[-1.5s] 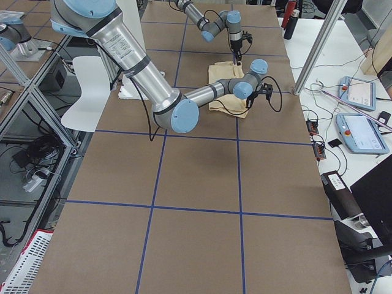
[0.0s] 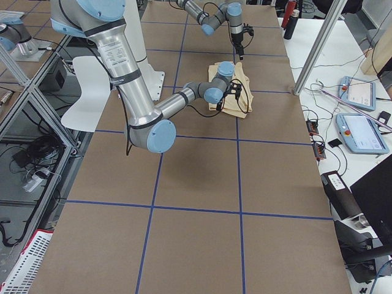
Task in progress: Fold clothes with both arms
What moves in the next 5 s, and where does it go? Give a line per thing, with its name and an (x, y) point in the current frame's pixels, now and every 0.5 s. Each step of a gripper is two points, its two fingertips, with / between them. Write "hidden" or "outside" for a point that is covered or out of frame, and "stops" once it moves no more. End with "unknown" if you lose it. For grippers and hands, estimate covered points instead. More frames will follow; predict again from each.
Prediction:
pale yellow shirt: (230, 89) (230, 89) (230, 89) (230, 89) (230, 89) (229, 89) (223, 93) (218, 96) (211, 99) (201, 101) (192, 104)
robot's left gripper: (237, 54)/(241, 60) (237, 53)/(241, 59) (237, 53)/(240, 58) (236, 53)/(239, 59) (235, 53)/(239, 59) (235, 53)/(238, 59) (235, 53)/(238, 59) (235, 52)/(238, 58) (235, 52)/(238, 58) (235, 52)/(238, 58) (229, 53)/(232, 59)
robot's right gripper: (220, 97)/(218, 110) (215, 99)/(213, 110) (214, 99)/(212, 110) (213, 99)/(212, 110) (213, 100)/(212, 110) (213, 105)/(212, 107) (212, 104)/(212, 104) (198, 105)/(198, 105) (175, 103)/(175, 103) (158, 101)/(158, 102) (167, 96)/(164, 104)

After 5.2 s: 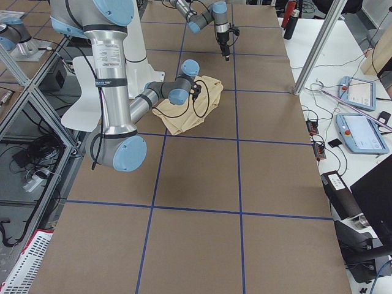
pale yellow shirt: (189, 105) (189, 105) (189, 105) (189, 105) (189, 105) (189, 105) (189, 105) (191, 103) (197, 99) (204, 95) (211, 92)
robot's left gripper: (224, 57)/(227, 62) (205, 70)/(210, 73) (197, 75)/(202, 78) (196, 75)/(201, 79) (195, 76)/(200, 79) (194, 77)/(199, 80) (196, 79)/(198, 80) (199, 78)/(199, 78) (211, 73)/(211, 73) (225, 74)/(225, 74) (237, 75)/(237, 75)
robot's right gripper: (177, 93)/(173, 102) (198, 84)/(193, 97) (202, 84)/(197, 97) (202, 84)/(197, 97) (202, 85)/(197, 97) (202, 85)/(197, 98) (202, 86)/(197, 99) (203, 87)/(197, 100) stops

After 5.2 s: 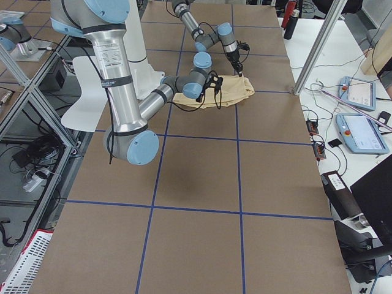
robot's left gripper: (240, 77)/(240, 77) (245, 79)/(246, 79) (243, 74)/(246, 76) (236, 64)/(240, 66) (235, 61)/(239, 63) stops
robot's right gripper: (205, 89)/(200, 101) (206, 89)/(201, 102) (205, 89)/(202, 102) (200, 88)/(199, 100) (191, 94)/(193, 103) (189, 98)/(192, 107) (190, 101)/(193, 109) (193, 105)/(196, 113) (197, 103)/(200, 112) (204, 92)/(208, 100) (208, 92)/(212, 101)

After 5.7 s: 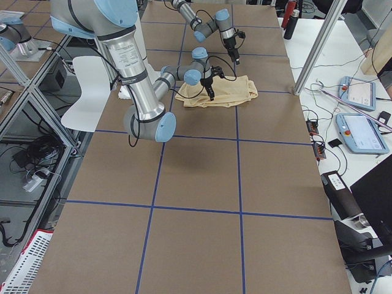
robot's right gripper: (210, 96)/(212, 100) (210, 96)/(213, 101) (211, 97)/(213, 101) (214, 99)/(215, 100) (216, 100)/(217, 101) (214, 105)/(215, 106) (214, 98)/(218, 107) (226, 96)/(230, 105) (230, 96)/(235, 104) (232, 98)/(237, 106) (236, 104)/(241, 112)

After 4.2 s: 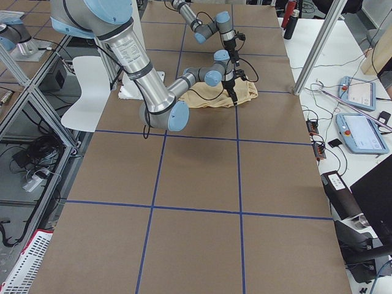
robot's left gripper: (233, 64)/(237, 67) (234, 65)/(238, 68) (234, 65)/(238, 68) (234, 65)/(238, 68) (232, 64)/(235, 66) (217, 65)/(220, 66) (201, 68)/(204, 70) (193, 73)/(196, 75) (190, 75)/(193, 77) (188, 76)/(191, 78) (187, 77)/(189, 79)
robot's right gripper: (231, 97)/(235, 105) (233, 99)/(238, 107) (238, 109)/(244, 117) (243, 107)/(250, 116) (236, 96)/(242, 106) (221, 89)/(224, 101) (215, 81)/(215, 94) stops

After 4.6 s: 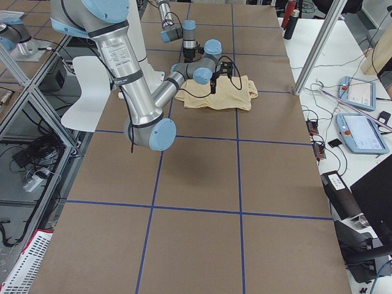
robot's right gripper: (213, 81)/(213, 93) (213, 81)/(213, 94) (213, 81)/(213, 94) (209, 84)/(209, 96) (200, 86)/(196, 97) (190, 92)/(184, 101) (185, 94)/(179, 103) (186, 96)/(181, 104) stops

